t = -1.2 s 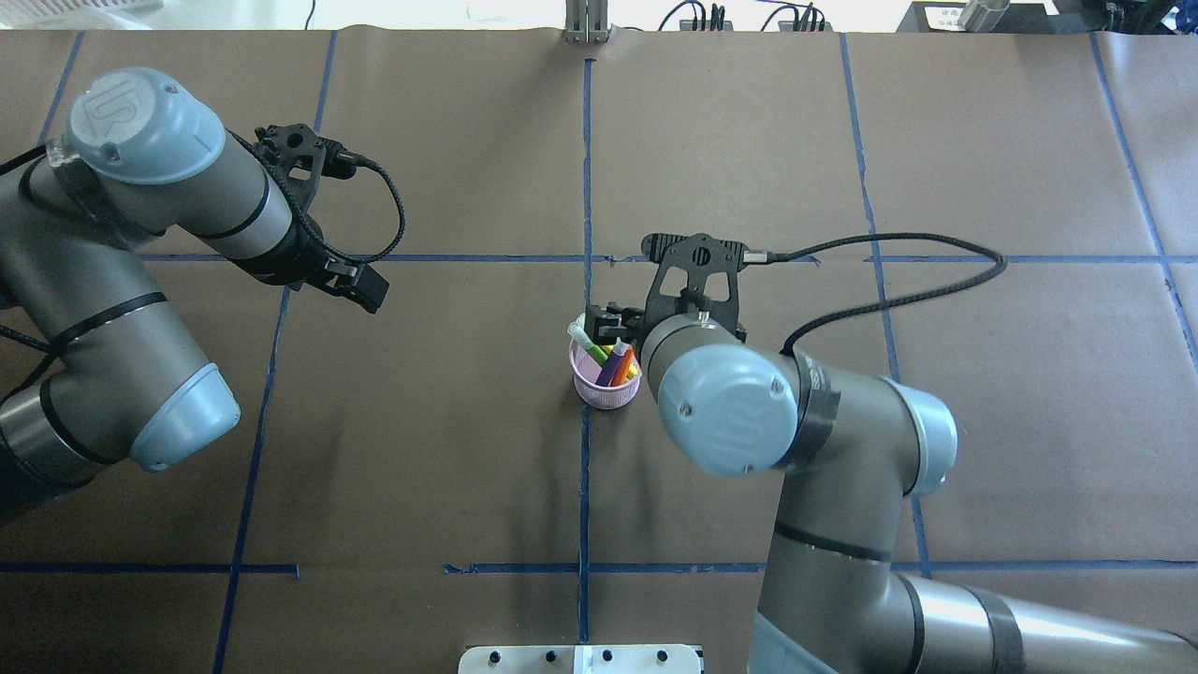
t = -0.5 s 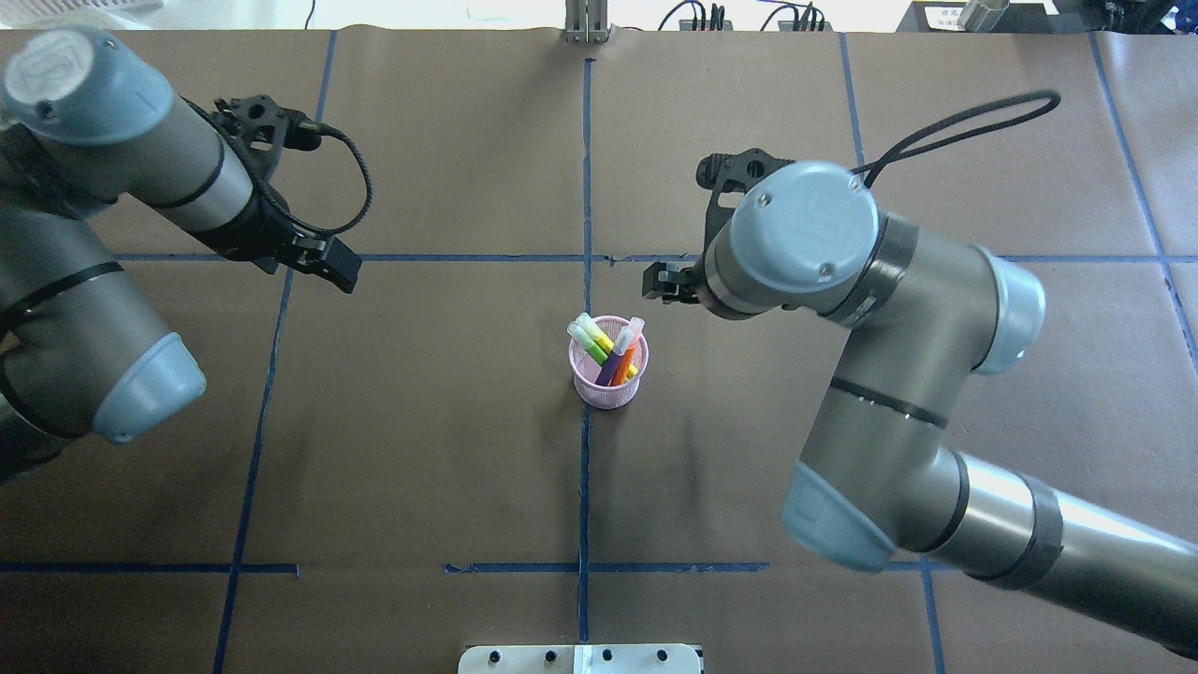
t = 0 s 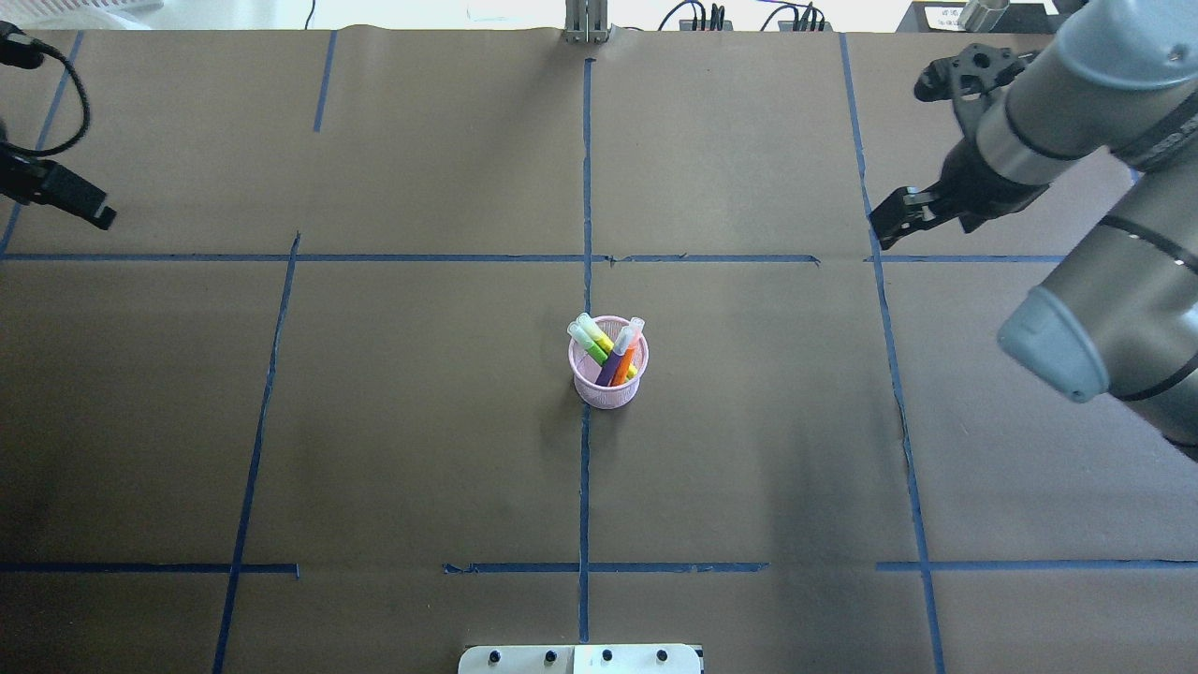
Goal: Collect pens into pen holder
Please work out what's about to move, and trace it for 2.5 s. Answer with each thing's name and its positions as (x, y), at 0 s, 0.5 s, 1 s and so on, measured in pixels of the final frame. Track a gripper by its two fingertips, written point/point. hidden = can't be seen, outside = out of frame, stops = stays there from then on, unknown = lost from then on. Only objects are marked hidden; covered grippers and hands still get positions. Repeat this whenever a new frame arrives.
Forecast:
robot's left gripper: (42, 199)/(118, 221) outside outside outside stops
robot's right gripper: (887, 243)/(963, 228) (1122, 240)/(1196, 215) outside outside stops

